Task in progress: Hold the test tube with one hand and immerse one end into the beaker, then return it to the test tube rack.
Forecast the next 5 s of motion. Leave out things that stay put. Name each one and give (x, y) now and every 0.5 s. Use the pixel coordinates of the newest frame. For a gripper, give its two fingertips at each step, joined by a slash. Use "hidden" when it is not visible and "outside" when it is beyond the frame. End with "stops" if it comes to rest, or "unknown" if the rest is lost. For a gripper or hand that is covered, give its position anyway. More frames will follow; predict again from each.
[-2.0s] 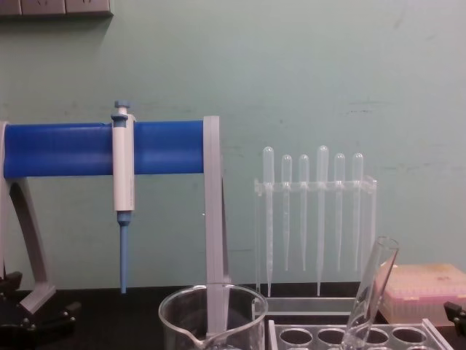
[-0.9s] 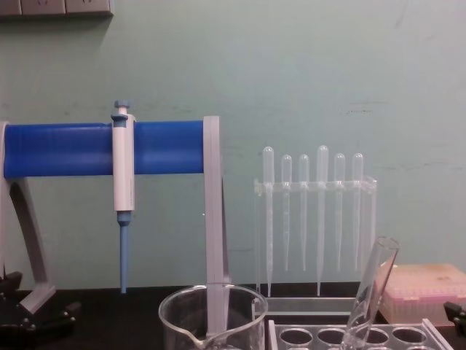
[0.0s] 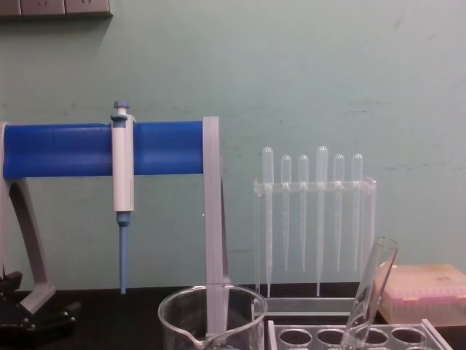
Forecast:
glass test tube with clear liquid: (358, 332) (358, 332) (358, 332) (358, 332) (358, 332) (358, 332) (359, 325) (360, 316) (361, 308) (363, 270) (365, 231)
robot's right gripper: outside outside (428, 320)/(453, 282) (371, 312)/(403, 278) (348, 307)/(383, 276) (350, 303)/(381, 277) (359, 296)/(374, 283) (365, 293)/(373, 285) (371, 265)/(379, 257) (374, 226)/(381, 218) (374, 188)/(380, 181)

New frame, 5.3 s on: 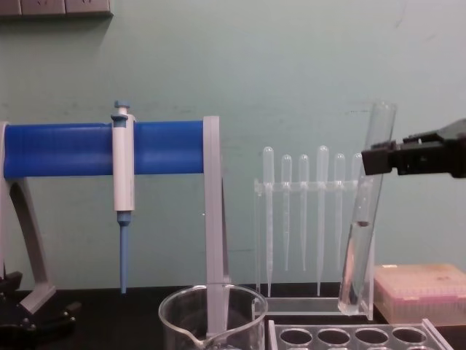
glass test tube with clear liquid: (366, 209) (364, 203) (363, 198) stops
robot's right gripper: (371, 165)/(377, 159) (367, 154)/(373, 148) stops

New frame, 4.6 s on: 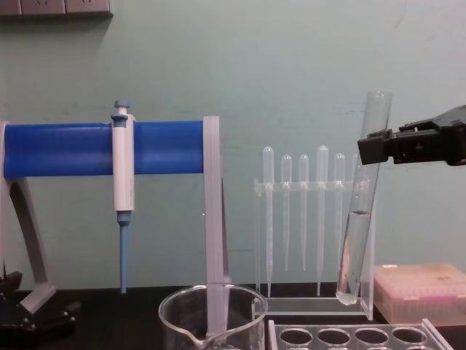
glass test tube with clear liquid: (363, 198) (363, 198) (363, 198) (363, 198) (359, 190) (299, 160) (240, 167) (220, 209) (219, 265) (222, 297) (226, 316)
robot's right gripper: (368, 154)/(374, 148) (368, 154)/(374, 148) (368, 154)/(374, 148) (368, 154)/(374, 148) (366, 150)/(372, 143) (302, 111)/(310, 105) (237, 121)/(246, 115) (217, 164)/(227, 157) (216, 226)/(226, 217) (216, 268)/(226, 257) (222, 285)/(231, 274)

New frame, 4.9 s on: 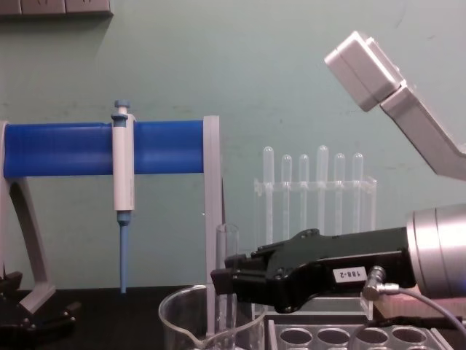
robot's right gripper: (221, 281)/(231, 270) (219, 290)/(229, 279) stops

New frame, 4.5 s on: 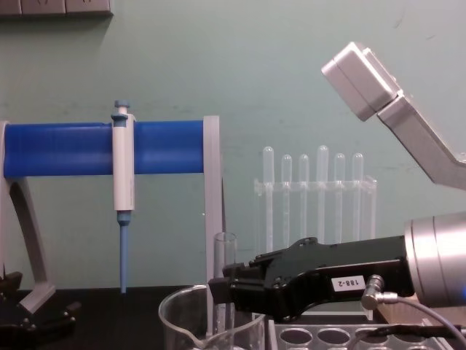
glass test tube with clear liquid: (224, 322) (224, 322) (224, 322) (224, 322) (224, 322) (217, 290) (217, 230) (254, 156) (337, 157) (360, 222) (358, 253)
robot's right gripper: (219, 291)/(229, 279) (219, 291)/(229, 279) (219, 291)/(229, 279) (219, 291)/(229, 279) (219, 291)/(229, 279) (216, 282)/(226, 271) (214, 185)/(224, 177) (245, 100)/(254, 95) (347, 113)/(354, 107) (367, 178)/(374, 171) (362, 211)/(369, 203)

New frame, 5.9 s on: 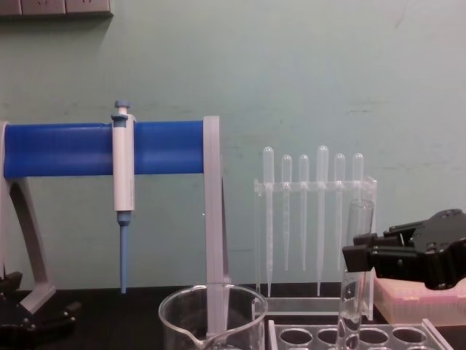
glass test tube with clear liquid: (352, 295) (352, 310) (352, 315) (350, 320) (347, 328) stops
robot's right gripper: (353, 260)/(360, 251) (352, 276)/(360, 266) (354, 280)/(361, 269) (346, 285)/(363, 263) (357, 182)/(393, 159) (404, 173)/(458, 161) (442, 233)/outside (443, 266)/outside (437, 270)/outside stops

